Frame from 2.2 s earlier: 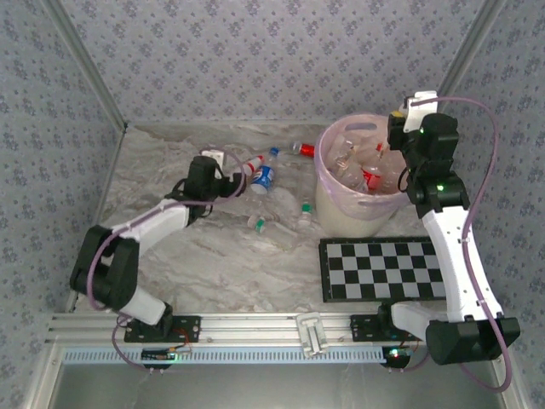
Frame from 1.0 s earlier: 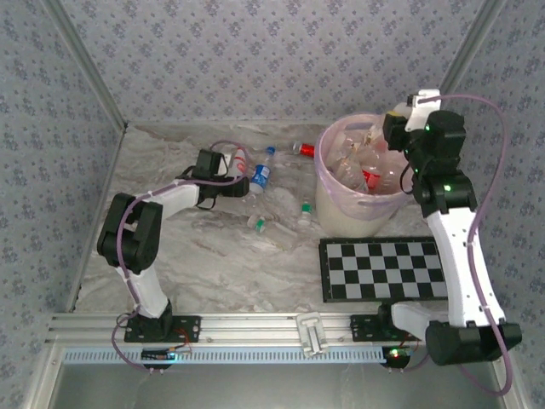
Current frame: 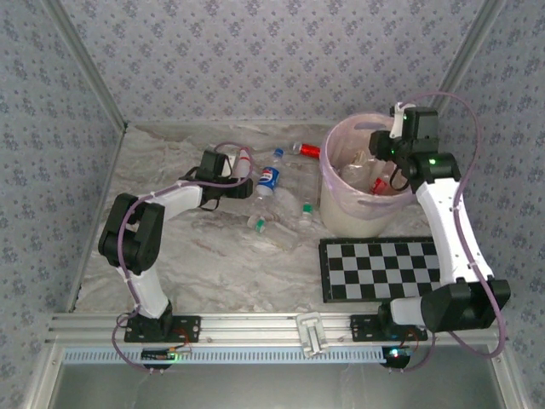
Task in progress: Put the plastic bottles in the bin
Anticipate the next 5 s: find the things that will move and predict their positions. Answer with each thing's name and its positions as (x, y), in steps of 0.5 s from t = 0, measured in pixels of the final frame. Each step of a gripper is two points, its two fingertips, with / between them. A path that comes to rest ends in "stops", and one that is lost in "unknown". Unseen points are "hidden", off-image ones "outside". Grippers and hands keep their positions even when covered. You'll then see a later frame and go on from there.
clear bottle with red cap: (242, 169) (245, 168) (247, 170) (250, 171) (250, 162) (261, 152) (275, 155) (286, 152) (318, 144) (394, 137) (409, 151)
robot's left gripper: (225, 185)/(248, 187) (227, 186)/(250, 188) (230, 189)/(249, 191) (234, 190)/(246, 191) (233, 184)/(245, 185) (236, 177)/(247, 179) (261, 180)/(271, 185) (264, 181)/(273, 187) (260, 178)/(281, 192) (251, 179)/(277, 190) (242, 188)/(269, 193)
robot's right gripper: (377, 141)/(389, 142) (371, 147)/(381, 149) (381, 143)/(409, 148) (359, 140)/(370, 140) (356, 134)/(382, 137) (319, 139)/(346, 139) (294, 125)/(312, 128) (298, 120)/(305, 122) (315, 106)/(322, 107) (434, 109)/(447, 111) (420, 116)/(433, 117)

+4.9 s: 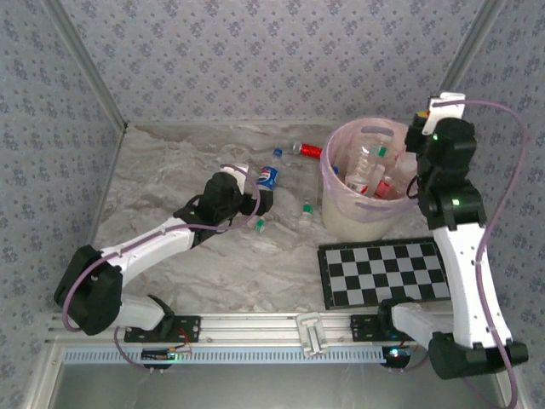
clear bottle with red cap: (410, 149) (403, 158) (394, 167) (389, 171) (389, 172) (389, 171) (389, 171) (389, 171) (391, 170) stops
Pepsi bottle with blue cap: (267, 177) (267, 177) (267, 177) (267, 177) (266, 177) (266, 176) (267, 176) (267, 175) (263, 168) (270, 157) (281, 161)
robot's left gripper: (242, 187)/(269, 193) (242, 190)/(269, 195) (242, 190)/(269, 194) (245, 193)/(271, 197) (247, 187)/(273, 191) (246, 193)/(268, 196) (249, 194)/(265, 197) (251, 194)/(265, 197) (245, 190)/(259, 192) (248, 180)/(262, 186) (258, 184)/(271, 193)
robot's right gripper: (427, 114)/(440, 115) (412, 127)/(423, 129) (398, 143)/(408, 145) (395, 143)/(404, 146) (392, 144)/(423, 152) (372, 145)/(387, 148) (360, 134)/(368, 135) (360, 130)/(379, 134) (359, 129)/(386, 133) (293, 136)/(316, 136) (285, 131)/(297, 133)

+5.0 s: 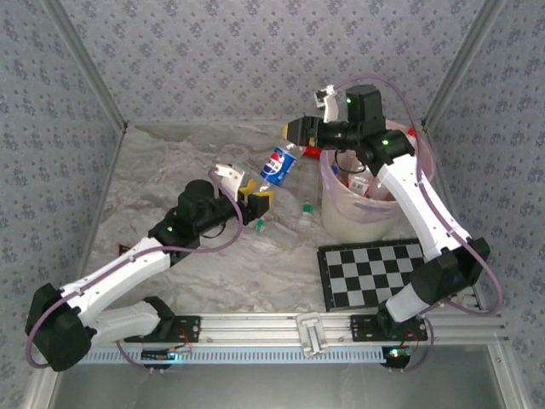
Pepsi bottle with blue cap: (278, 163) (309, 143) (346, 138) (364, 146) (358, 153) stops
clear bottle with white and orange label: (307, 193) (307, 193) (307, 193) (307, 193) (307, 193) (307, 193) (307, 193) (307, 193) (307, 192) (305, 188) (289, 180)
robot's left gripper: (258, 184)/(271, 193) (254, 182)/(276, 197) (250, 194)/(275, 207) (247, 196)/(272, 208) (248, 198)/(273, 210) (248, 198)/(274, 210) (252, 196)/(277, 208) (270, 199)/(293, 207) (288, 194)/(310, 197) (296, 200)/(312, 200) (284, 191)/(297, 192)
robot's right gripper: (285, 131)/(297, 133) (299, 121)/(310, 123) (394, 105)/(411, 107) (369, 122)/(385, 125) (364, 125)/(378, 128) (363, 121)/(380, 126) (383, 127)/(407, 131) (382, 160)/(395, 162) (388, 156)/(414, 162) (385, 162)/(411, 169) (384, 160)/(406, 166)

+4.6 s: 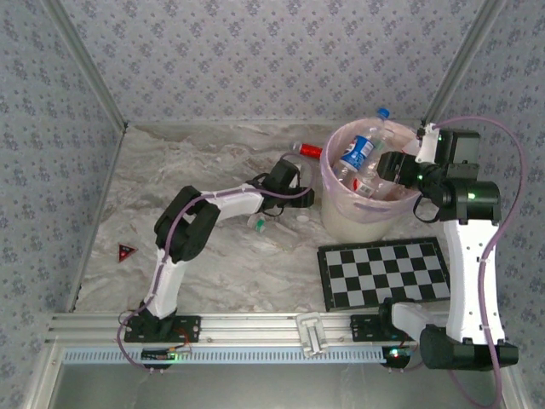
clear bottle with white and orange label: (305, 187) (285, 178) (272, 170) (280, 170) (281, 170) (304, 143) (329, 157) (354, 172) (359, 174) stops
robot's left gripper: (296, 198)/(311, 198) (278, 184)/(291, 185) (263, 181)/(274, 183) (273, 180)/(282, 184) (275, 179)/(284, 183) (263, 183)/(283, 193) (252, 198)/(276, 204) (246, 200)/(269, 203) (243, 221)/(268, 217) (255, 244)/(278, 227) (267, 248)/(287, 229)
robot's right gripper: (384, 162)/(410, 169) (382, 158)/(402, 164) (313, 152)/(333, 152) (281, 152)/(297, 152) (283, 150)/(294, 150) (317, 126)/(328, 127) (423, 141)/(438, 146) (361, 157)/(379, 160) (359, 155)/(378, 158) (359, 152)/(393, 157) (368, 165)/(402, 169)

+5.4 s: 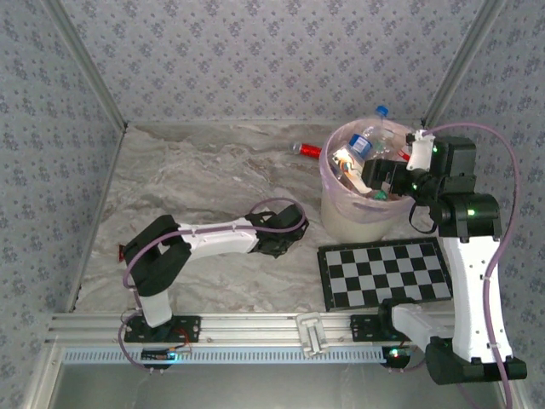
clear bottle with white and orange label: (359, 174) (359, 174) (359, 174) (359, 174) (359, 173) (359, 172) (353, 172) stops
clear bottle with green neck band: hidden hidden hidden (280, 176) (333, 168) (399, 158) (400, 167) (387, 178) (386, 178) (385, 178) (381, 176)
robot's left gripper: (280, 245)/(294, 232) (270, 234)/(282, 225) (262, 198)/(275, 199) (271, 195)/(281, 200) (272, 195)/(283, 201) (263, 189)/(285, 198) (288, 162)/(311, 169) (303, 158)/(327, 164) (304, 155)/(327, 162) (322, 129)/(346, 136) (329, 130)/(354, 137)
robot's right gripper: (368, 167)/(402, 171) (365, 165)/(396, 168) (314, 155)/(337, 150) (275, 152)/(297, 149) (274, 151)/(282, 150) (399, 118)/(411, 121) (424, 142)/(433, 149) (395, 155)/(402, 161) (411, 137)/(435, 150) (400, 151)/(415, 159) (420, 153)/(437, 163)

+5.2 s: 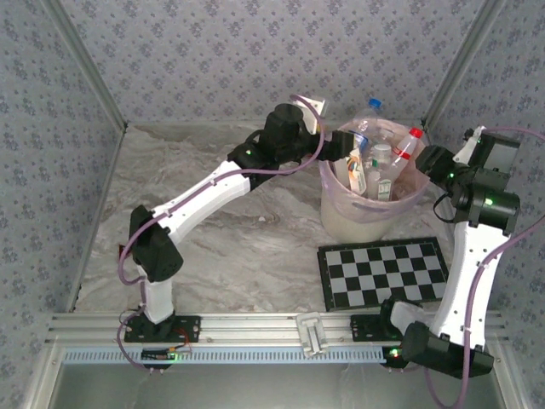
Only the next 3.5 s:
clear bottle with red cap: (399, 160) (389, 157) (354, 148) (311, 139) (290, 135) (285, 135) stops
Pepsi bottle with blue cap: (358, 140) (349, 139) (314, 133) (270, 126) (248, 124) (244, 124) stops
clear bottle with white and orange label: (352, 172) (341, 170) (304, 162) (258, 154) (236, 151) (232, 150) stops
clear bottle with green neck band: (379, 175) (371, 172) (337, 163) (292, 154) (269, 150) (265, 149) stops
white bin with pink liner: (370, 180) (362, 178) (329, 171) (286, 164) (265, 161) stops
robot's left gripper: (325, 130)/(352, 138) (317, 128)/(341, 135) (241, 130)/(267, 133) (138, 186)/(169, 174) (136, 210)/(167, 198) (142, 215)/(171, 207) (151, 202)/(180, 198) (151, 198)/(180, 194)
robot's right gripper: (425, 156)/(442, 167) (412, 155)/(432, 171) (367, 153)/(386, 163) (302, 147)/(321, 154) (346, 146)/(377, 152) (369, 200)/(400, 205) (375, 200)/(406, 206) (371, 197)/(400, 202)

